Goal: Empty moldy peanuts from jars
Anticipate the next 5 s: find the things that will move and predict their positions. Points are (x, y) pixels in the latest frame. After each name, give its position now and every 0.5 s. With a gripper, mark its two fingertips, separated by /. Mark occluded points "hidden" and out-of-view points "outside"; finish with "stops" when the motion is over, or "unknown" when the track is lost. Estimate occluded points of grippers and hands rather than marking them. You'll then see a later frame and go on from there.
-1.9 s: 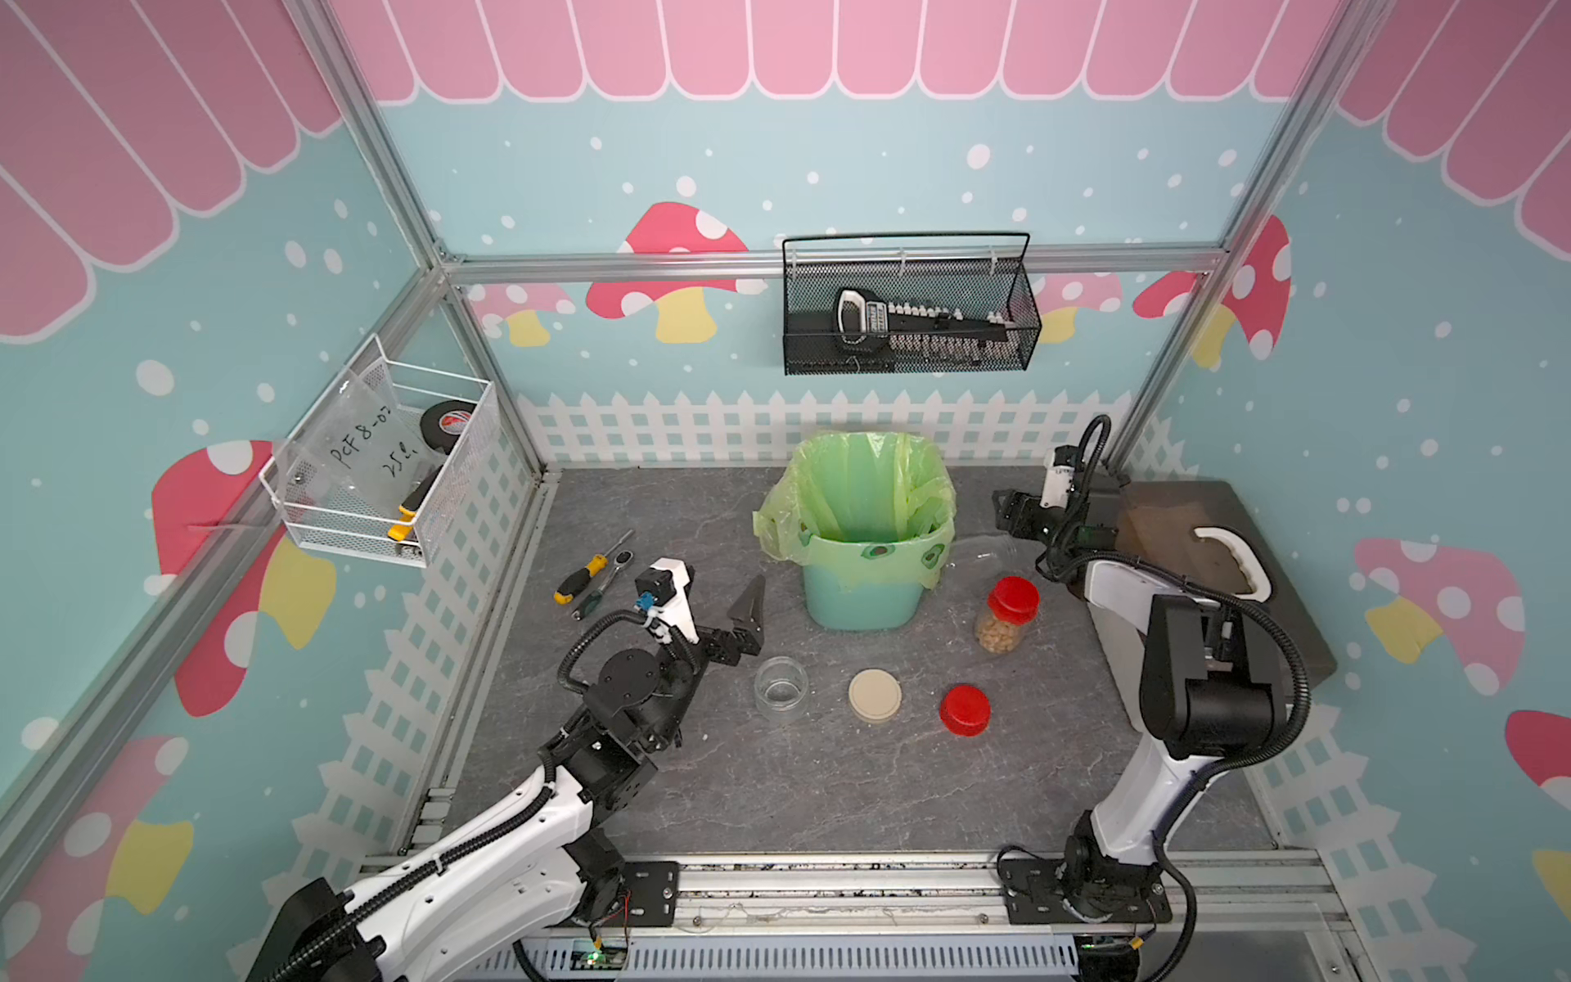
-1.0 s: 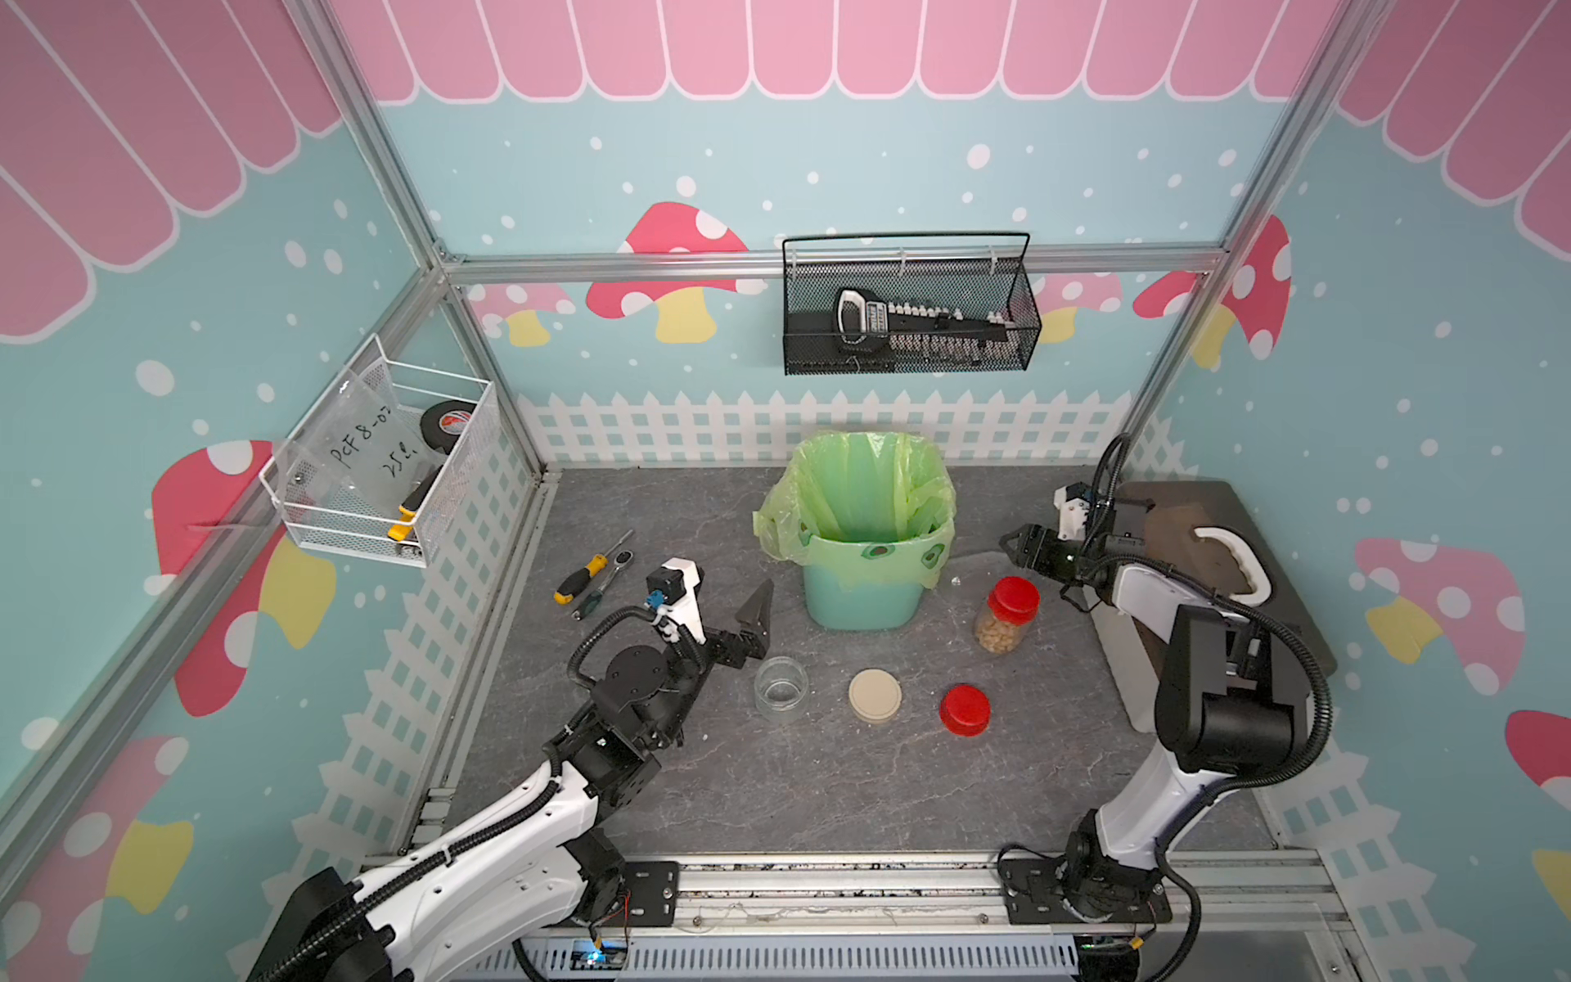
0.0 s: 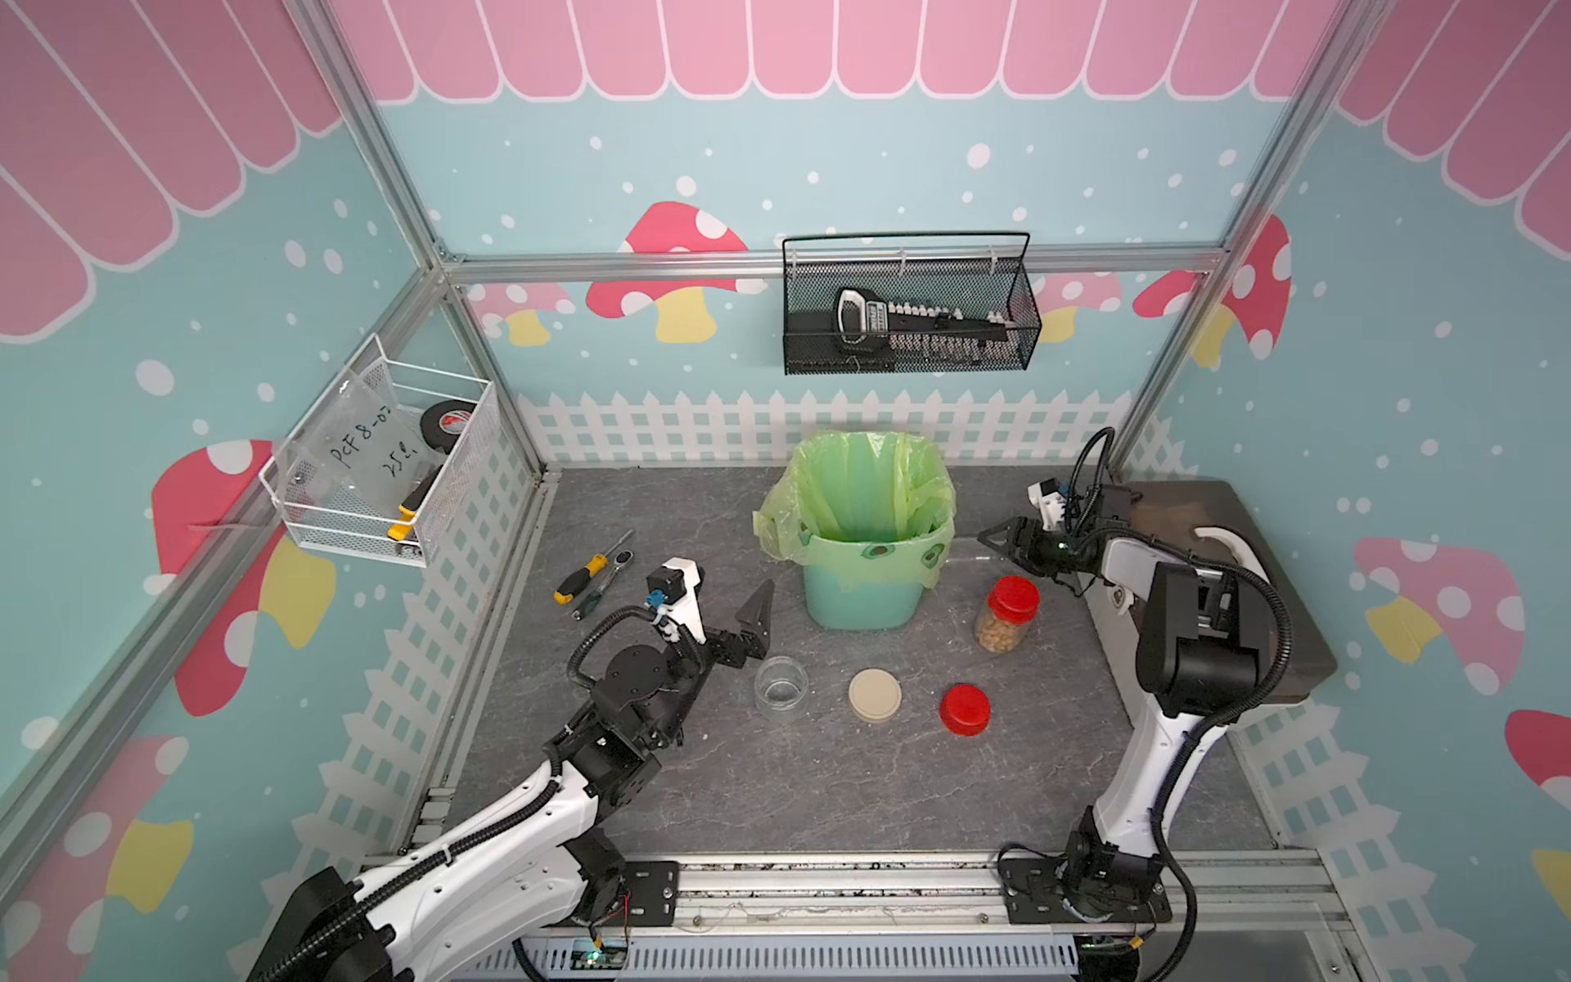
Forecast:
empty clear jar: (970, 547) (965, 543) (966, 537) (992, 528) (1032, 535) (1043, 560) (1045, 565) (1046, 567) (1046, 567) hidden hidden
robot's right gripper: (980, 536)/(999, 549) (970, 536)/(980, 545) (974, 531)/(977, 533) (998, 517)/(1000, 518) (1023, 524)/(1026, 524) (1027, 551)/(1030, 550) (1025, 552)/(1038, 551) (1025, 536)/(1058, 533) (1002, 576)/(1050, 569) (983, 615)/(1047, 612) (983, 599)/(1039, 597)

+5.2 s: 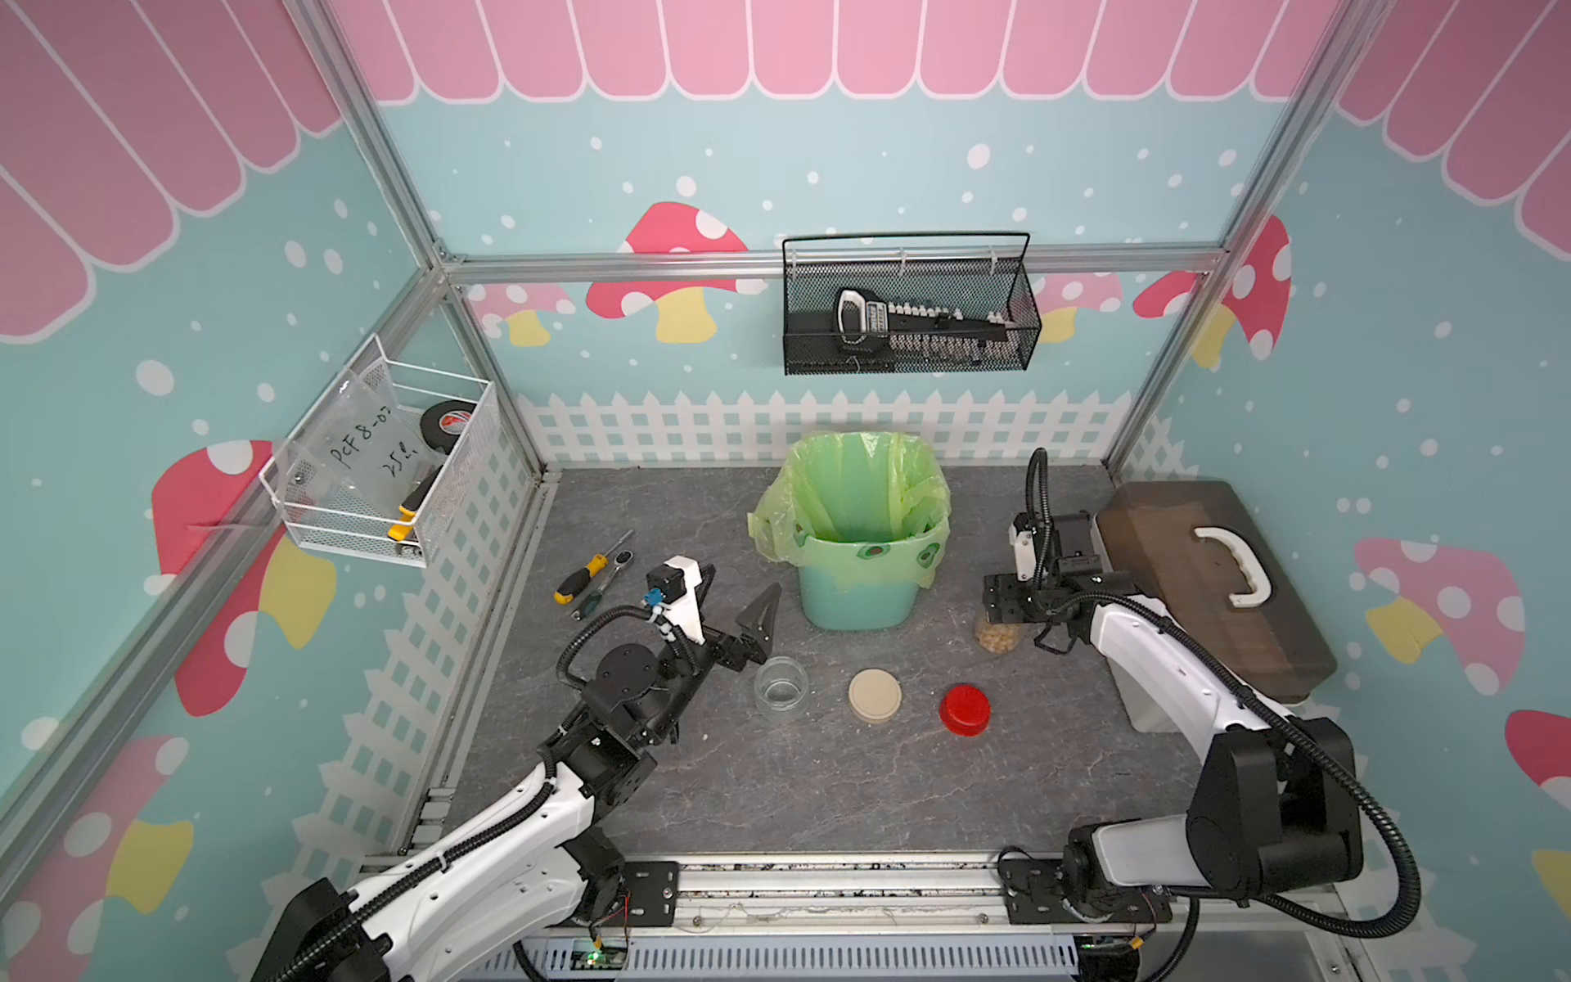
clear jar with peanuts: (1004, 619) (1004, 616) (1002, 620) (990, 617) (953, 602) (911, 590) (871, 581) (863, 603) (853, 615) stops
red screw lid: hidden hidden hidden hidden (968, 579) (928, 565) (891, 554) (882, 576) (875, 588) stops
robot's left gripper: (715, 568)/(776, 587) (716, 568)/(777, 587) (718, 568)/(779, 588) (732, 571)/(791, 596) (783, 568)/(836, 607) (769, 542)/(832, 574) (790, 565)/(844, 612) (815, 596)/(859, 649) (833, 607)/(870, 664) stops
robot's right gripper: (985, 597)/(1036, 596) (990, 592)/(1029, 591) (989, 596)/(1027, 595) (982, 600)/(1020, 597) (935, 585)/(968, 574) (897, 554)/(924, 541) (870, 564)/(893, 544) (868, 592)/(885, 566) (862, 603)/(873, 574) stops

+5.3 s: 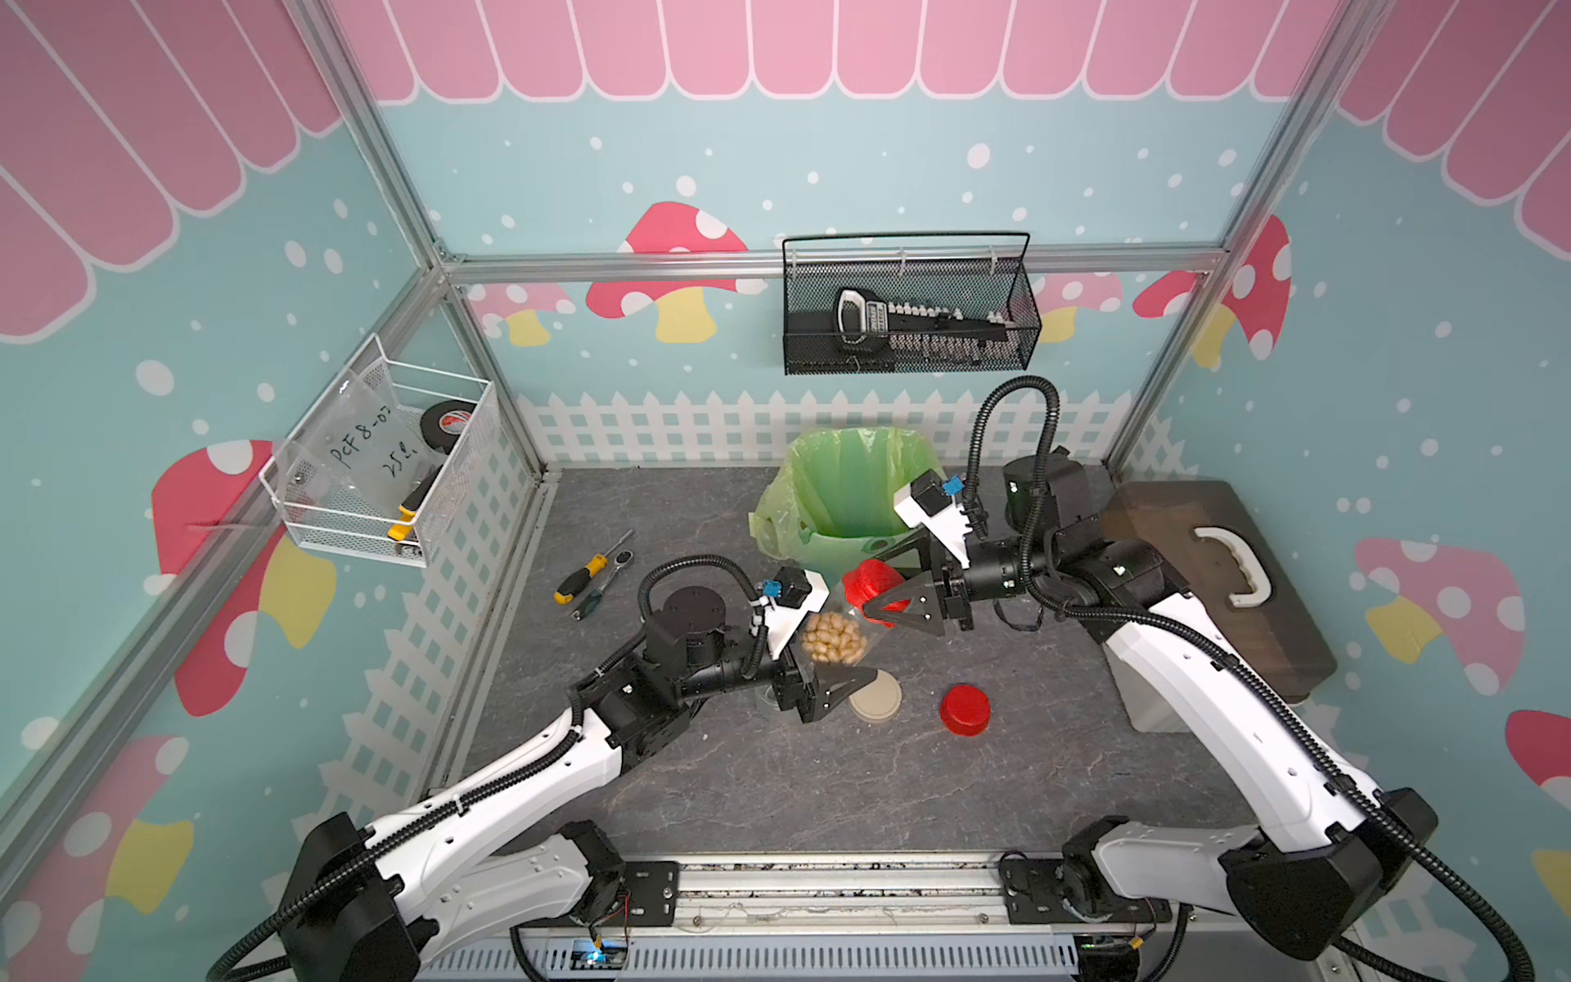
clear jar with peanuts: (847, 619) (845, 619) (834, 606) (821, 593) (815, 592) (810, 591) (817, 611) stops
red screw lid: (871, 587) (871, 588) (854, 574) (837, 556) (831, 552) (822, 551) (820, 570) stops
robot's left gripper: (842, 610)/(873, 674) (846, 621)/(867, 667) (828, 606)/(856, 645) (817, 589)/(848, 624) (813, 587)/(845, 622) (810, 586)/(841, 623) (843, 617)/(854, 660) (830, 611)/(847, 652) (821, 605)/(850, 641) stops
robot's right gripper: (865, 607)/(867, 573) (866, 611)/(867, 579) (858, 575)/(874, 543) (839, 540)/(865, 516) (800, 542)/(824, 519) (793, 542)/(809, 521) (800, 582)/(792, 549) (811, 598)/(817, 545) (799, 563)/(837, 528) (780, 561)/(822, 531) (787, 558)/(814, 539)

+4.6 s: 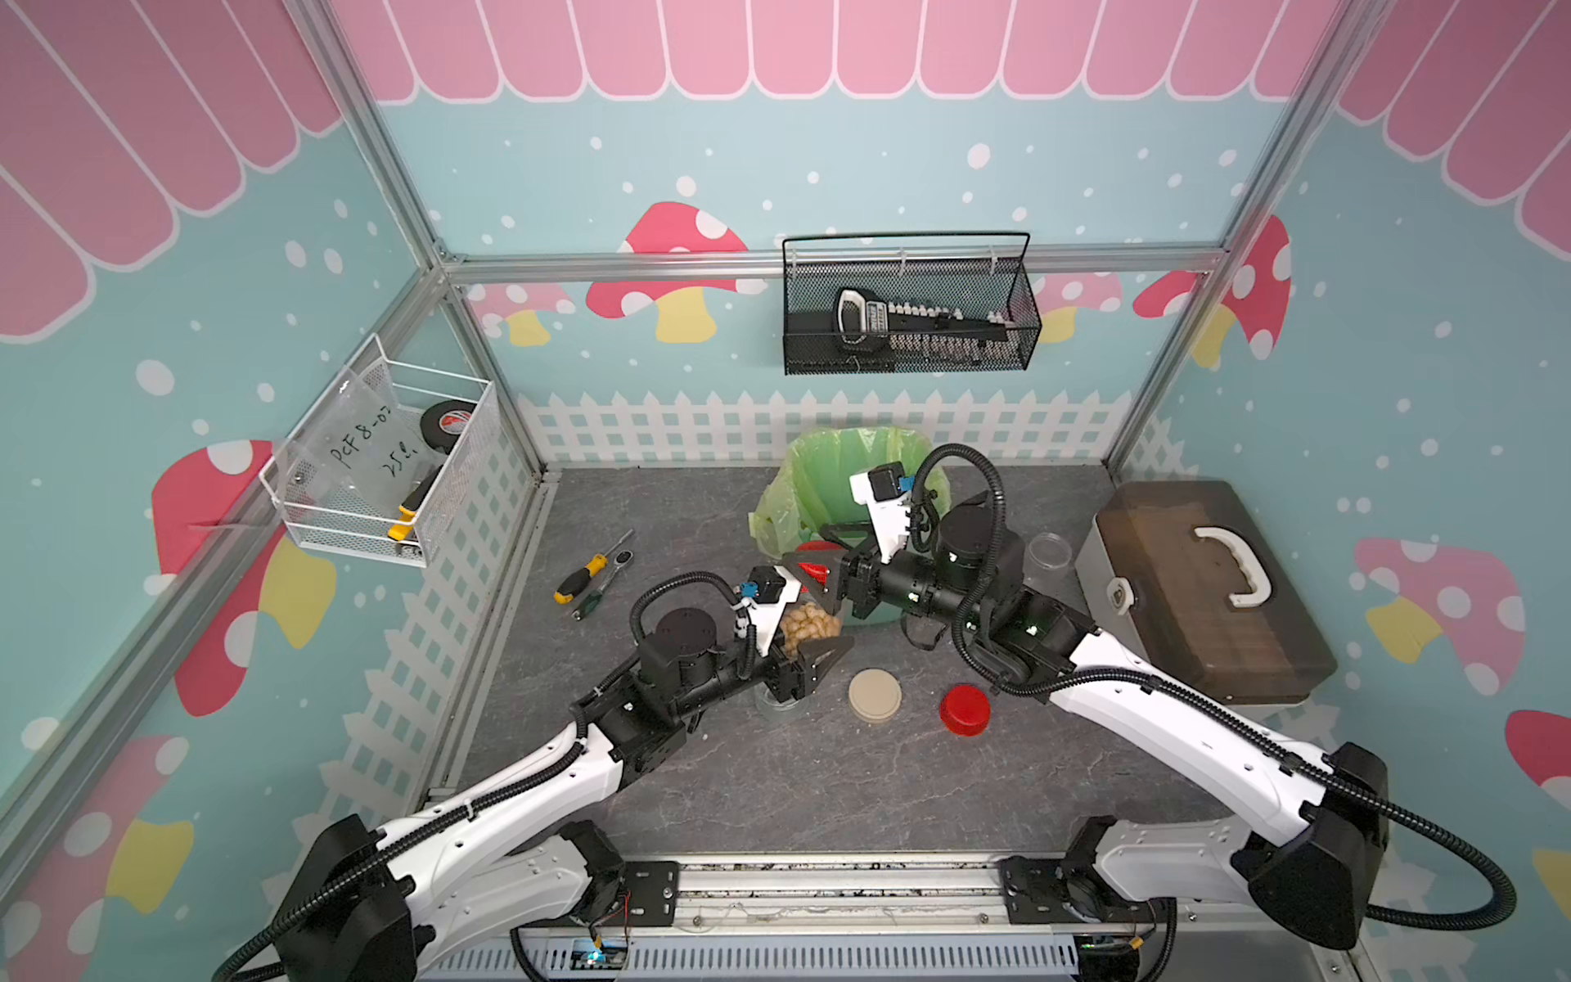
robot's left gripper: (817, 605)/(849, 640) (819, 607)/(850, 643) (842, 625)/(853, 671) (845, 629)/(852, 677) (822, 604)/(845, 647) (800, 587)/(837, 620) (803, 591)/(842, 624) (793, 587)/(835, 616) stops
robot's right gripper: (784, 557)/(818, 534) (787, 560)/(814, 540) (802, 585)/(803, 554) (809, 616)/(797, 565) (811, 605)/(822, 555) (832, 576)/(862, 529) (814, 554)/(850, 520) (792, 543)/(833, 511) (768, 551)/(813, 518) (771, 552)/(806, 525) (771, 557)/(801, 532)

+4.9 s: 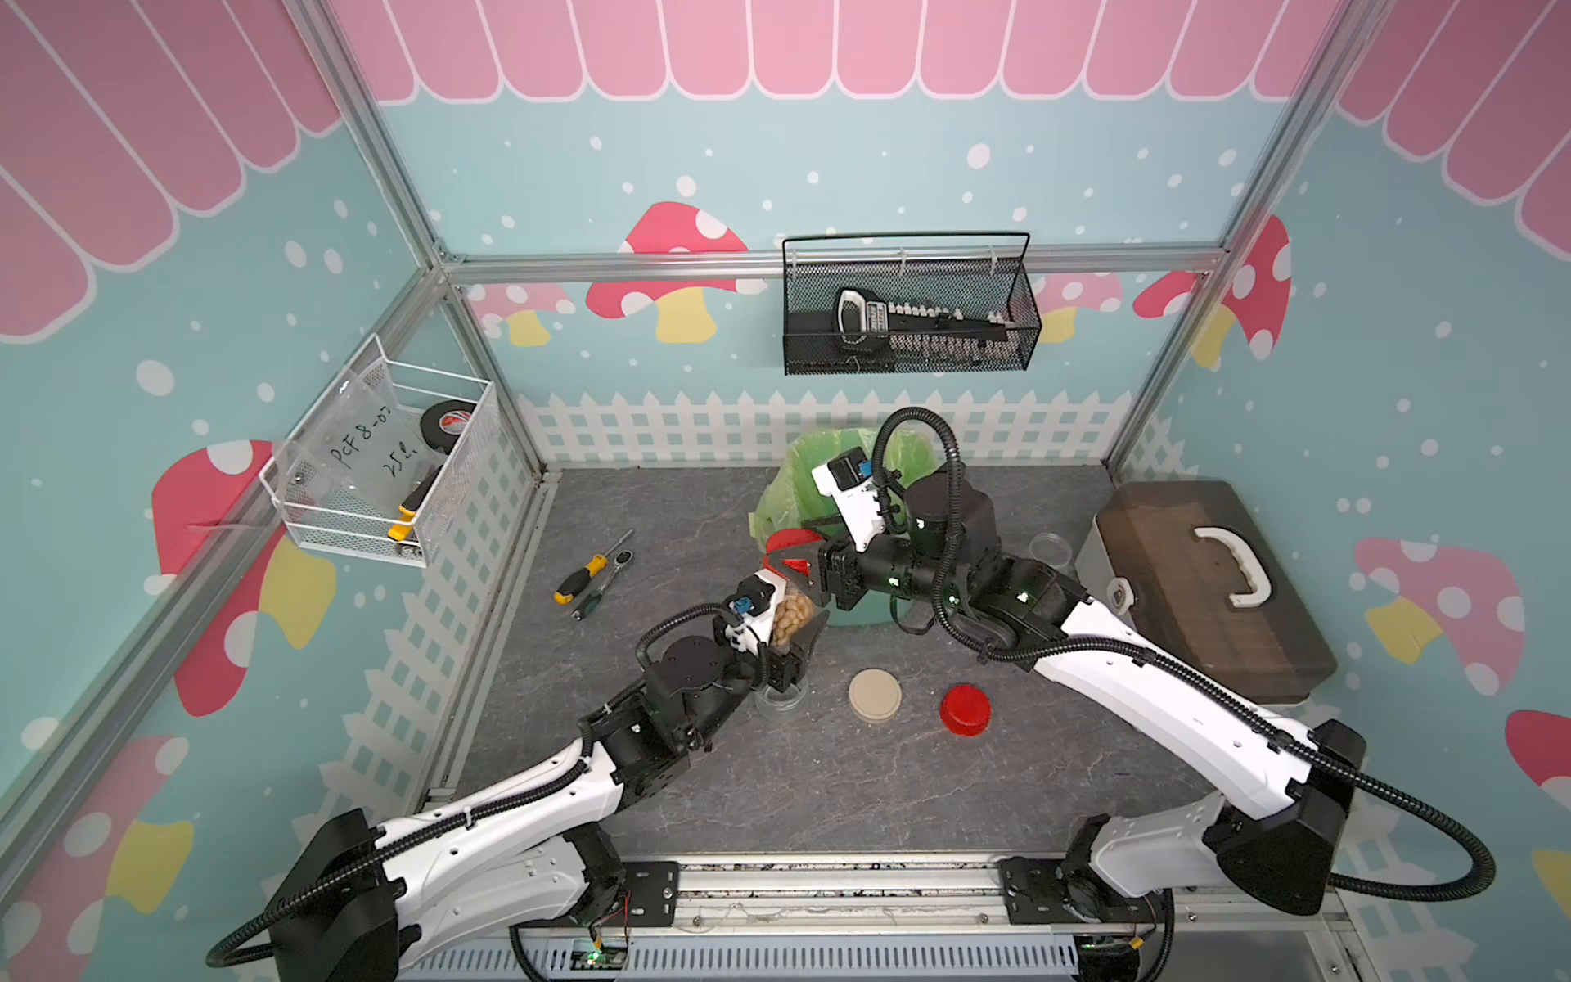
clear jar with peanuts: (790, 592) (805, 604) (810, 609) (815, 612) (820, 613) (824, 614) (810, 606) (793, 600) stops
red screw lid: (793, 550) (808, 555) (812, 560) (820, 559) (831, 552) (871, 540) (946, 541) (1003, 578) hidden hidden hidden
robot's left gripper: (779, 586)/(824, 614) (805, 601)/(844, 637) (815, 610)/(850, 650) (819, 612)/(853, 653) (824, 612)/(857, 654) (825, 612)/(858, 654) (814, 603)/(850, 643) (794, 593)/(832, 629) stops
robot's right gripper: (771, 555)/(802, 530) (783, 560)/(807, 533) (791, 569)/(807, 541) (804, 562)/(823, 534) (811, 550)/(834, 524) (847, 540)/(874, 515) (917, 538)/(959, 522) (982, 569)/(1027, 562) (1006, 618)/(1047, 621) (1017, 617)/(1056, 626) (1008, 635)/(1044, 647)

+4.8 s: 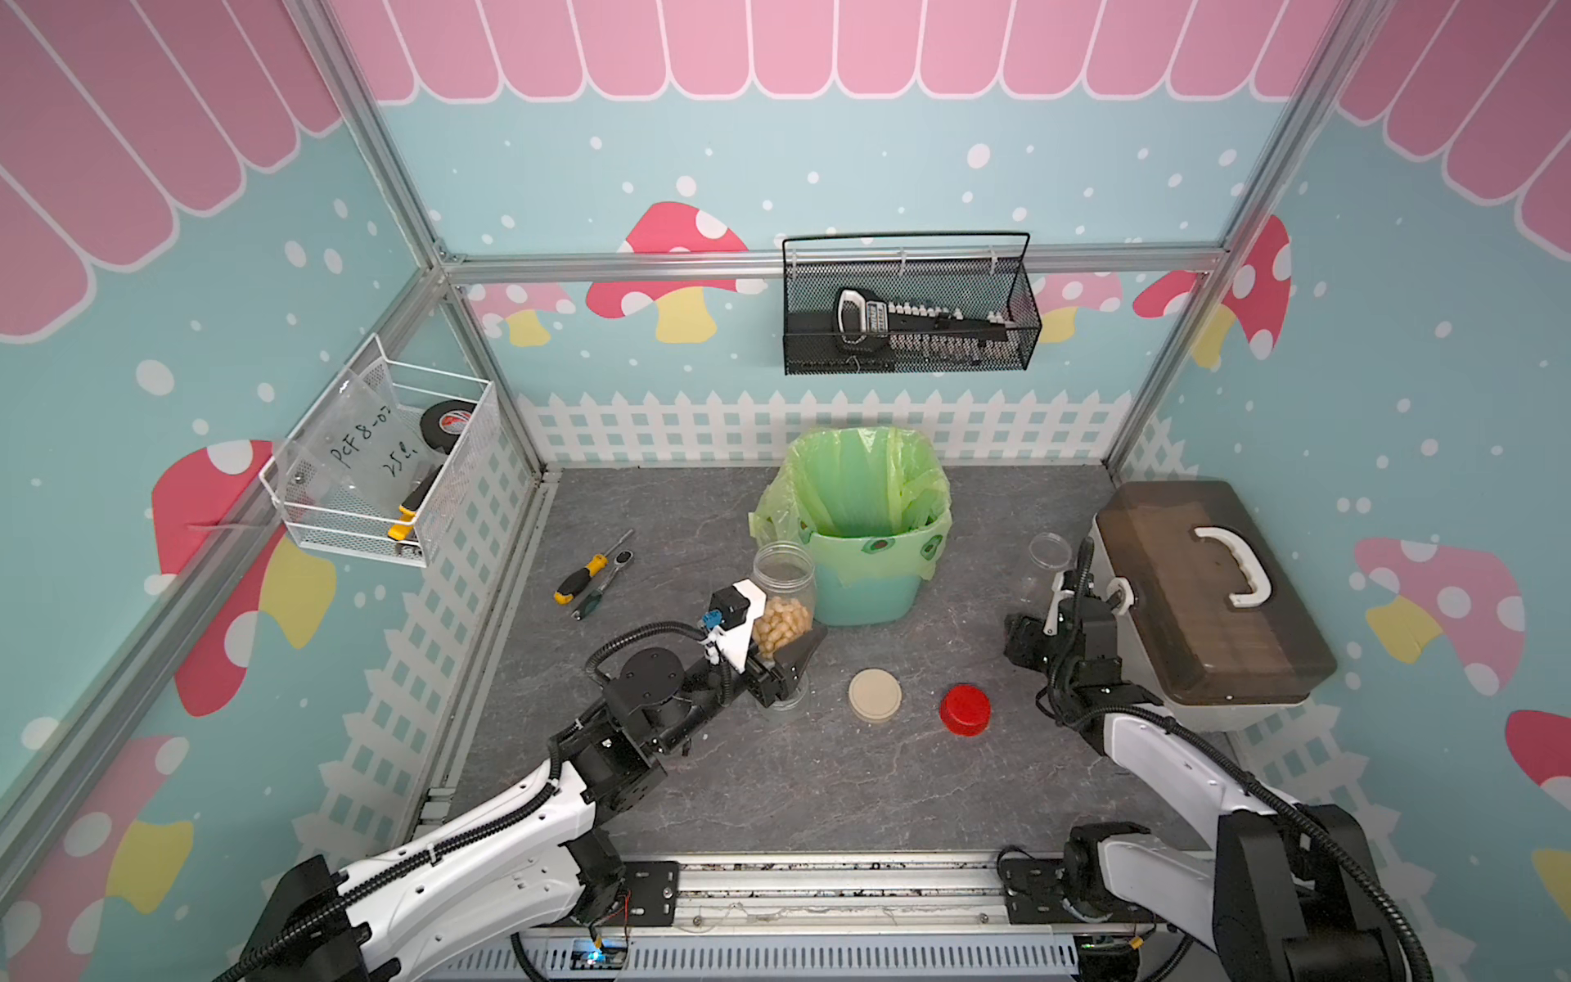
robot's left gripper: (781, 593)/(821, 628) (781, 593)/(821, 628) (778, 592)/(818, 626) (767, 588)/(808, 621) (772, 592)/(812, 624) (792, 604)/(826, 642) (786, 599)/(820, 639) (800, 607)/(829, 650) (821, 620)/(843, 668) stops
robot's right gripper: (1009, 620)/(1045, 631) (1006, 639)/(1043, 650) (1000, 622)/(1044, 637) (989, 623)/(1036, 639) (961, 600)/(1017, 602) (925, 593)/(953, 568) (904, 500)/(926, 484) (867, 542)/(875, 511) (851, 619)/(845, 563) (832, 673)/(813, 605) (801, 672)/(787, 610)

